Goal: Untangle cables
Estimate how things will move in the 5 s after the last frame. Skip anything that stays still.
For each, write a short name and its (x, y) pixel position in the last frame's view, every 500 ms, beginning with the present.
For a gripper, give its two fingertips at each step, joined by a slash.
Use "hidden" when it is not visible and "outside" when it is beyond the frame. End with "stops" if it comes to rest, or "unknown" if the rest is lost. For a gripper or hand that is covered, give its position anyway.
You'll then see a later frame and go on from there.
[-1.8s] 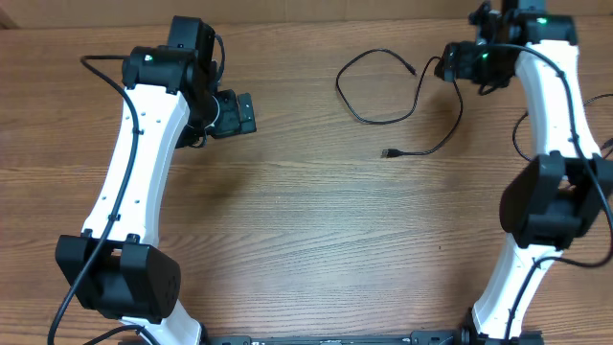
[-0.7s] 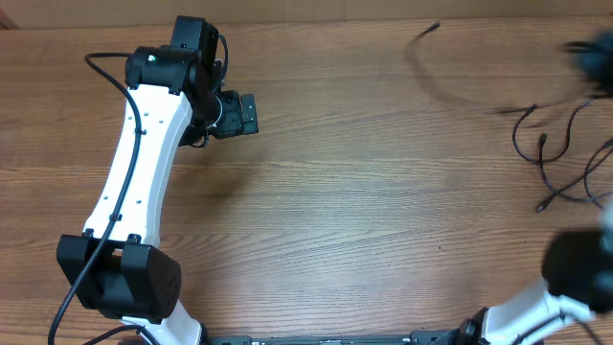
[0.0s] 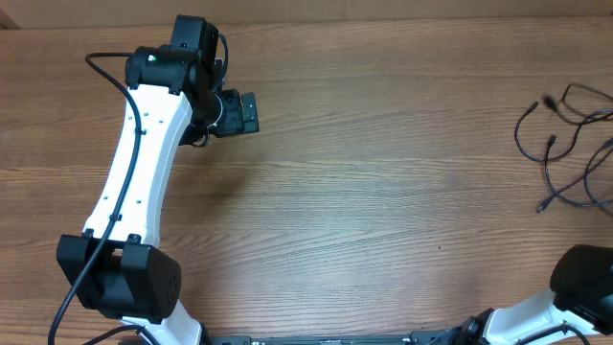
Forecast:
black USB cable: (588, 107) (579, 122) (571, 134) stops
robot's left gripper: (204, 137)/(253, 127) (205, 137)/(254, 127) (193, 133)/(243, 125) (171, 166)/(224, 158) (158, 199)/(212, 186) (141, 232)/(198, 219) stops
robot's right gripper: outside outside (470, 69)/(518, 81) (440, 90)/(492, 97) (447, 83)/(501, 89) (441, 106)/(492, 111) (456, 142)/(513, 147) (465, 160)/(524, 166) (467, 158)/(526, 166) (483, 107)/(546, 114) (476, 143)/(538, 144)

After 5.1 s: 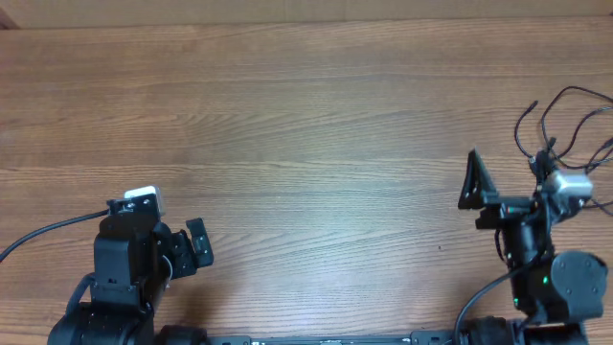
robot's left gripper: (143, 235)/(200, 223) (143, 235)/(200, 223) (143, 235)/(200, 223) (143, 235)/(200, 223) (143, 235)/(200, 223) (143, 236)/(200, 223) (158, 220)/(210, 213) (166, 203)/(217, 203) stops
robot's right gripper: (474, 153)/(536, 153) (469, 173)/(528, 171) (455, 184)/(508, 182) (439, 193)/(488, 191) stops

